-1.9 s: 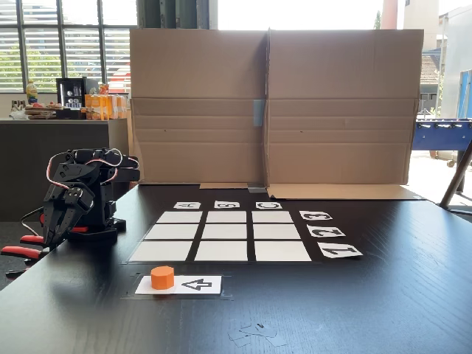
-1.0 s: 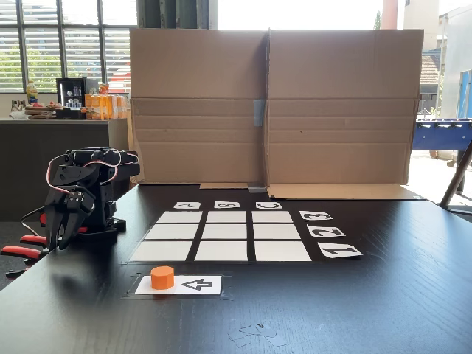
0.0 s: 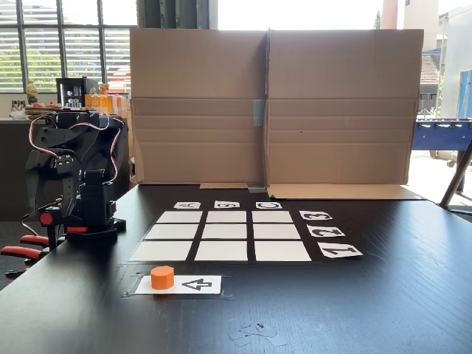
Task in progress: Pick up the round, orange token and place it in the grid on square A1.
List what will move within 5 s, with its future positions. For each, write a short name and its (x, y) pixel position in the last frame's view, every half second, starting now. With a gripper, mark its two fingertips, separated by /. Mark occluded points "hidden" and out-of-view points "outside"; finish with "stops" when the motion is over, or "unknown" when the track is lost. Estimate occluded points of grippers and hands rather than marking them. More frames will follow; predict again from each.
black robot gripper: (33, 216)/(65, 216) (63, 224)/(103, 219) (91, 238)/(138, 228) (115, 253)/(163, 241) (136, 262)/(182, 249) (145, 270)/(190, 256) (145, 279)/(189, 265) (145, 286)/(189, 272) (144, 289)/(186, 278) (148, 289)/(189, 277) (150, 288)/(182, 281)

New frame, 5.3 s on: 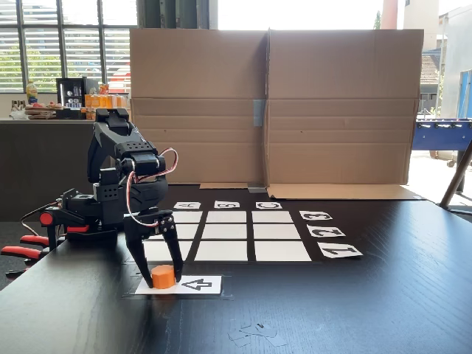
orange token: (163, 277) (162, 269) (141, 209) (146, 192) (152, 226) (153, 233) (155, 241) (155, 244) stops
black robot gripper: (151, 288)/(178, 282) (150, 280)/(176, 274) (128, 218)/(156, 213) (135, 201)/(160, 195) (142, 234)/(164, 229) (144, 242)/(166, 236) (146, 250)/(167, 244) (146, 252)/(175, 241) (145, 252)/(184, 236) (130, 223)/(172, 206) (96, 196)/(121, 185)

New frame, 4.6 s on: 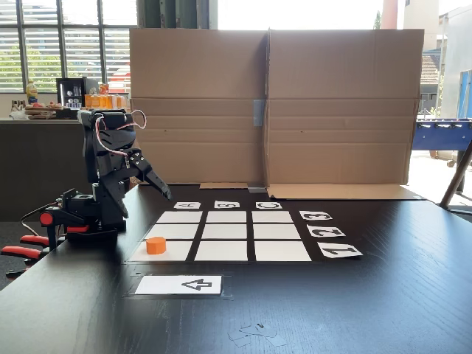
black robot gripper: (127, 218)/(170, 200) (89, 191)/(109, 181) (57, 178)/(63, 176) (50, 217)/(74, 216) (45, 234)/(54, 234) (42, 240)/(46, 240) stops

